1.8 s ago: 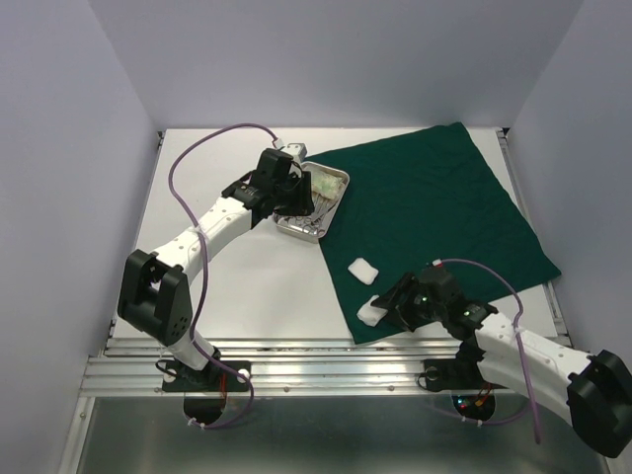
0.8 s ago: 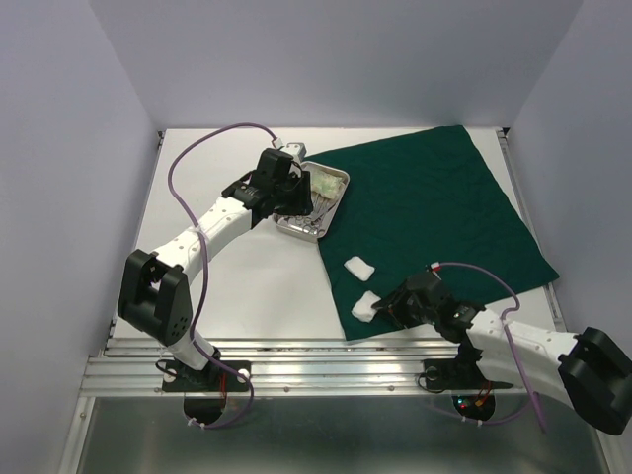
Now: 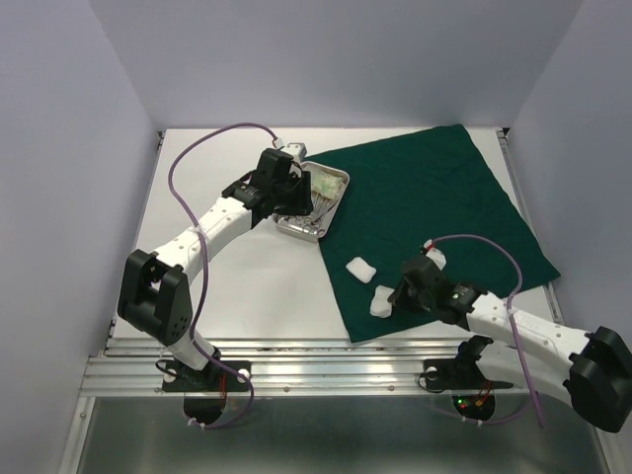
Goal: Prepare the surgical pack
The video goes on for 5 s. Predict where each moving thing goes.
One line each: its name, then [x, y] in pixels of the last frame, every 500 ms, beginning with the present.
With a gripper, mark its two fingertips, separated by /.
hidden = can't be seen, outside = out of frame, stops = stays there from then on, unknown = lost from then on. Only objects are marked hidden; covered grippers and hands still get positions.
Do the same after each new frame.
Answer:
white gauze pad: [382, 301] [384, 301] [384, 302] [382, 301] [384, 291] [380, 278] [367, 264] [365, 259] [367, 269] [362, 265] [361, 266]
right gripper: [388, 298]/[393, 305] [387, 295]/[395, 304] [383, 300]/[397, 310] [380, 299]/[394, 308] [384, 290]/[393, 298] [382, 278]/[388, 283] [369, 262]/[374, 265] [367, 257]/[372, 258] [367, 266]/[372, 266] [364, 263]/[369, 263] [362, 265]/[367, 264]

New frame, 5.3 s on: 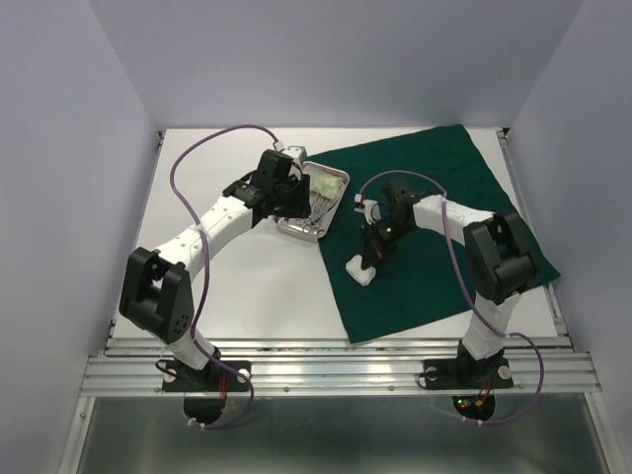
white gauze pad: [361, 269] [361, 269] [361, 269] [362, 262] [363, 253] [363, 245] stops
white gauze pad: [360, 270] [360, 270] [360, 270] [361, 263] [362, 255] [362, 247] [366, 244] stops
left gripper: [308, 216]/[294, 216] [308, 216]/[294, 216] [308, 216]/[294, 216] [308, 217]/[294, 217] [307, 217]/[294, 217] [307, 217]/[293, 217] [309, 218]/[295, 218] [312, 219]/[298, 220] [317, 222]/[302, 223] [332, 231]/[316, 232] [347, 240]/[330, 241]
right gripper: [361, 268]/[367, 266] [359, 269]/[375, 262] [358, 270]/[376, 262] [359, 263]/[374, 258] [361, 254]/[372, 253] [363, 246]/[370, 248] [365, 244]/[374, 246] [366, 242]/[383, 246] [376, 234]/[393, 239] [380, 239]/[395, 244] [383, 244]/[397, 249]

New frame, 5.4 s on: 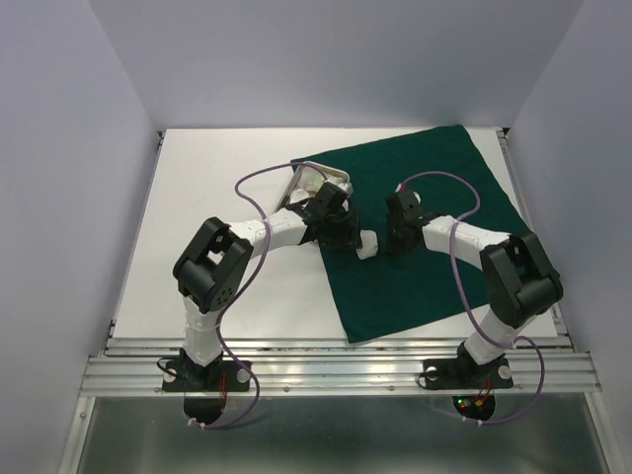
white gauze pad: [367, 245] [367, 245] [368, 245] [368, 246] [366, 242] [362, 235] [357, 228] [327, 213] [315, 207] stops
white gauze pad: [367, 246] [367, 246] [368, 246] [368, 247] [366, 243] [362, 237] [357, 230] [327, 215] [315, 208] stops
left gripper: [359, 247]/[342, 248] [364, 245]/[348, 249] [367, 245]/[353, 248] [367, 246]/[358, 249] [364, 241]/[358, 244] [360, 234]/[354, 236] [355, 226]/[351, 228] [327, 211]/[322, 213] [315, 205]/[308, 205] [318, 208]/[301, 206] [313, 188]/[295, 186]
right gripper: [386, 248]/[398, 253] [398, 247]/[410, 252] [393, 246]/[407, 250] [388, 247]/[401, 251] [388, 249]/[401, 252] [391, 250]/[404, 254] [394, 252]/[407, 256] [399, 259]/[412, 261] [400, 262]/[413, 264] [400, 258]/[415, 261] [402, 249]/[418, 255]

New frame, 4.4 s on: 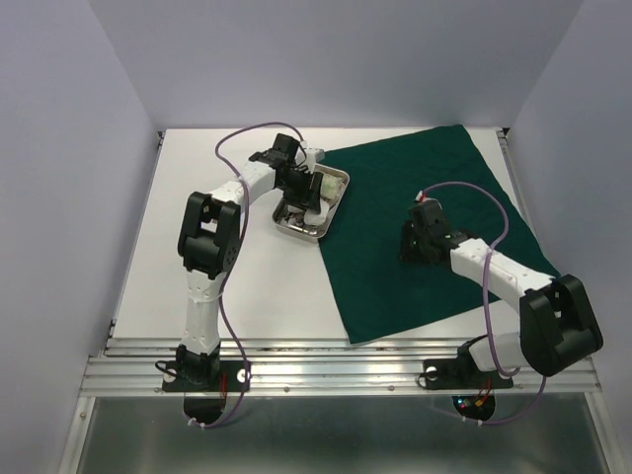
white gauze pad: [316, 212] [315, 210] [315, 210] [315, 210] [315, 210] [314, 210] [318, 209] [325, 209] [340, 208] [357, 205] [383, 216]
white gauze pad: [316, 213] [315, 211] [315, 211] [315, 211] [315, 211] [314, 211] [318, 210] [325, 210] [340, 209] [357, 206] [383, 217]
metal tray with surgical supplies: [311, 200] [311, 200] [311, 200] [311, 200] [311, 200] [310, 200] [313, 199] [320, 199] [334, 197] [352, 194] [381, 200]
left gripper: [319, 211]/[302, 209] [313, 195]/[295, 192] [306, 183]/[288, 181] [295, 185]/[277, 184] [293, 184]/[280, 184] [294, 182]/[287, 184] [296, 182]/[291, 184] [299, 183]/[294, 185] [313, 182]/[308, 184] [330, 181]/[325, 183] [361, 186]/[356, 188]
right gripper: [400, 260]/[415, 263] [402, 250]/[418, 256] [402, 247]/[418, 253] [403, 244]/[419, 251] [403, 244]/[420, 251] [403, 245]/[420, 251] [403, 245]/[419, 251] [402, 246]/[419, 252] [403, 246]/[419, 252] [404, 246]/[421, 252] [411, 248]/[428, 254]

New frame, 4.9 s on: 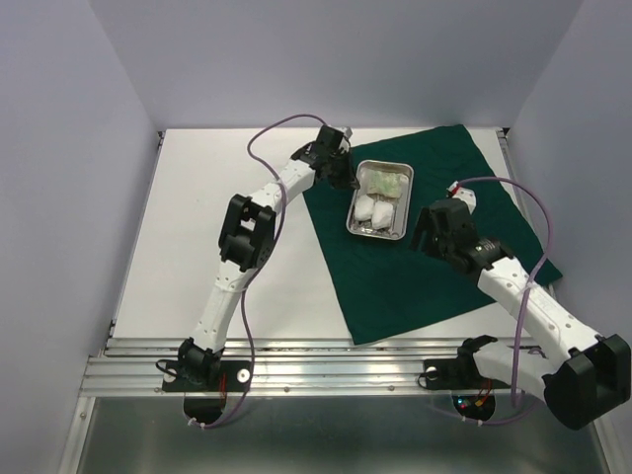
white gauze pad: [382, 215] [385, 217] [376, 217] [376, 217] [376, 217] [376, 217] [376, 220] [374, 222] [369, 225] [368, 224] [368, 218]
white gauze pad: [382, 216] [385, 218] [376, 218] [376, 218] [376, 218] [376, 218] [376, 221] [374, 223] [369, 226] [368, 225] [368, 219]
metal tray with surgical supplies: [380, 199] [385, 200] [378, 201] [377, 201] [377, 201] [377, 201] [374, 203] [370, 205] [365, 208] [363, 207] [363, 201]
left gripper: [359, 187]/[354, 189] [366, 184]/[361, 186] [361, 182]/[354, 184] [352, 172]/[336, 172] [322, 160]/[306, 162] [313, 173]/[299, 175] [301, 188]/[292, 191] [290, 198]/[285, 202] [283, 202]/[278, 207] stops
right gripper: [411, 248]/[428, 254] [413, 250]/[430, 255] [411, 250]/[428, 256] [409, 244]/[426, 252] [431, 234]/[447, 245] [445, 230]/[461, 241] [448, 219]/[462, 230] [436, 210]/[449, 221] [401, 204]/[417, 212] [388, 210]/[398, 212] [388, 206]/[395, 208]

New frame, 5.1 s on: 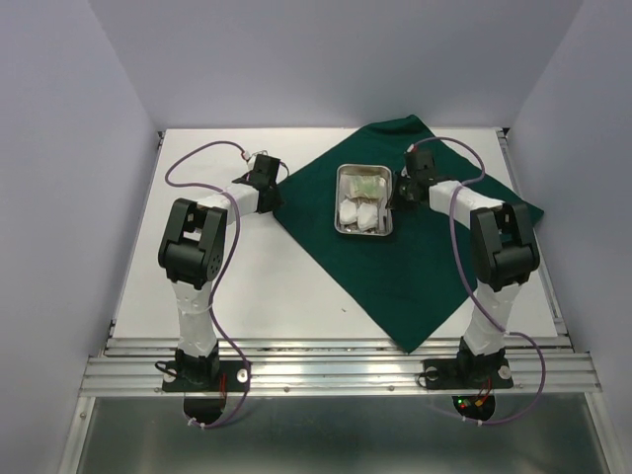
metal tray with surgical supplies: [363, 199] [365, 199] [366, 199] [367, 200] [367, 201] [368, 202] [370, 203] [374, 204] stops
dark green surgical drape: [408, 224] [408, 224] [408, 224] [410, 225] [413, 225] [416, 226] [418, 227] stops
left gripper: [280, 203]/[275, 208] [280, 203]/[275, 208] [280, 203]/[275, 208] [295, 198]/[290, 202] [318, 189]/[313, 193] [342, 180]/[337, 183] [370, 189]/[365, 191] [397, 200]/[392, 203] [411, 205]/[404, 207] [417, 206]/[407, 209] [386, 192]/[371, 196]
right gripper: [388, 205]/[394, 207] [389, 205]/[395, 207] [390, 205]/[396, 207] [397, 202]/[405, 206] [410, 199]/[421, 205] [422, 196]/[436, 204] [427, 212]/[444, 223] [427, 228]/[447, 241] [428, 228]/[447, 241] [428, 228]/[447, 241] [419, 222]/[436, 234]

